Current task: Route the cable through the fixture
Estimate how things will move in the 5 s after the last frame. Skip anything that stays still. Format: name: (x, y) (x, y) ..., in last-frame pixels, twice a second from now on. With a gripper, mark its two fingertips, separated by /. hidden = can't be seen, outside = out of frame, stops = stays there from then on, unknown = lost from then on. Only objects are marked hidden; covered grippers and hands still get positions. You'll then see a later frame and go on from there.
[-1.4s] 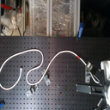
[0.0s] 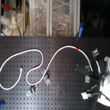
white cable with red band: (47, 67) (46, 67) (46, 66) (46, 66) (46, 66) (45, 65) (44, 65) stops
robot's right gripper: (95, 76)/(95, 75) (95, 75)/(95, 74) (92, 76)/(92, 75) (90, 75)/(90, 74) (89, 75)/(89, 74) (86, 74)/(86, 73) (85, 73)/(85, 72) (84, 73)/(84, 72) stops

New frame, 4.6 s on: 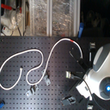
white cable with red band: (44, 64) (44, 64) (44, 64) (43, 63) (43, 63) (44, 64) (44, 64) (43, 63) (43, 63) stops
robot's right gripper: (83, 72)/(84, 71) (83, 72)/(84, 71) (81, 71)/(82, 71) (79, 71)/(80, 71) (79, 71)/(80, 71) (81, 71)/(82, 71) (82, 71)/(83, 71) (82, 70)/(83, 70) (80, 68)/(81, 68) (78, 67)/(79, 66) (78, 66)/(79, 66)

